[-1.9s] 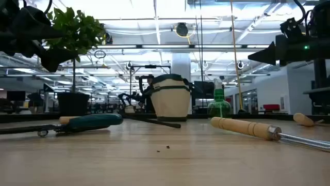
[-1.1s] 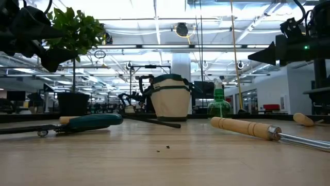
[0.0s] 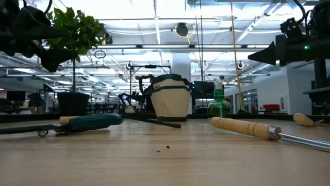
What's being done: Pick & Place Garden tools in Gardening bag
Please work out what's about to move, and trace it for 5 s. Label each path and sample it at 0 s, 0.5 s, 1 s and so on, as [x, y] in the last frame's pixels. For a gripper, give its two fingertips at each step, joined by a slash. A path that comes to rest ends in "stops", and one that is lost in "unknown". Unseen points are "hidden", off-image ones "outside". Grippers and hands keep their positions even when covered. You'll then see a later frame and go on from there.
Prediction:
robot's left gripper: [78, 55]/[63, 35] [78, 55]/[63, 35] [81, 57]/[72, 40] [82, 59]/[77, 43] [82, 58]/[77, 44] [82, 58]/[77, 44] [82, 57]/[77, 45] [82, 57]/[77, 45] stops
robot's right gripper: [248, 64]/[248, 64] [248, 64]/[248, 64] [248, 64]/[248, 64] [248, 62]/[248, 62] [248, 52]/[248, 52] [249, 50]/[249, 50] [249, 46]/[249, 46] [233, 37]/[235, 41] [215, 53]/[223, 55] [215, 67]/[226, 67] [213, 74]/[223, 75]

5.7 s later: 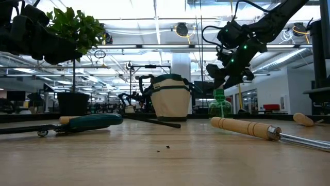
green spray bottle: [220, 102] [219, 101] [216, 91] [204, 60] [182, 56] [175, 64] [172, 76] [169, 87] hidden hidden hidden
robot's right gripper: [215, 86]/[223, 87] [214, 84]/[217, 85] [213, 74]/[216, 75] [205, 34]/[208, 35] [183, 30]/[186, 31] [172, 46]/[174, 47] [173, 65]/[176, 66] [169, 70]/[172, 71] [169, 70]/[174, 71] [166, 65]/[174, 67] [179, 36]/[180, 38]

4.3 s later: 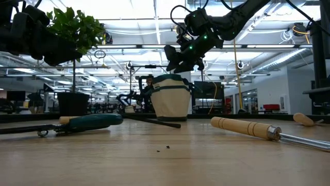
robot's right gripper: [168, 70]/[175, 71] [164, 44]/[170, 46] [226, 34]/[218, 39] [329, 23]/[294, 37] outside outside outside outside outside [319, 25]/[314, 35] outside

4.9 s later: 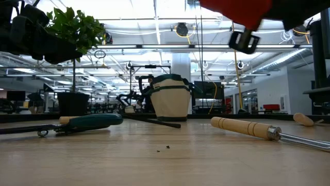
red and black gardening gloves: [241, 6] [221, 5] [200, 4] [180, 4] [168, 21] [164, 47] [164, 54] [165, 58] [165, 58] [165, 58] [163, 64]
robot's right gripper: outside outside outside/[192, 1] [176, 3]/[178, 5] [163, 29]/[165, 30] [160, 56]/[162, 57] [161, 62]/[163, 63] [161, 65]/[164, 67] [161, 65]/[164, 67] [160, 64]/[165, 68] [160, 68]/[167, 72]

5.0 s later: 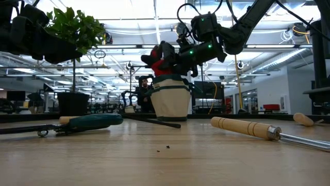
red and black gardening gloves: [163, 64] [165, 80] [165, 81] [164, 82] [164, 83] [164, 83] hidden hidden hidden hidden hidden
robot's right gripper: [160, 68]/[167, 72] [160, 72]/[168, 76] [160, 68]/[167, 73] [157, 58]/[162, 60] [157, 60]/[160, 60] [155, 66]/[159, 66] [152, 80]/[156, 79] [156, 80]/[158, 79] [154, 60]/[157, 59] [164, 30]/[167, 31] [176, 22]/[177, 24]

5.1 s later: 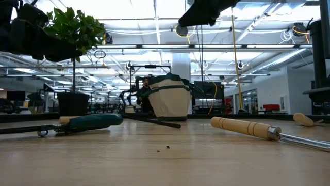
robot's right gripper: [178, 23]/[180, 25] [193, 33]/[194, 36] [246, 54]/[241, 58] [316, 65]/[298, 70] outside/[312, 82] outside/[303, 95] [326, 109]/[297, 108] [314, 125]/[286, 122] [316, 124]/[292, 121] [309, 124]/[290, 121] [304, 123]/[294, 122]

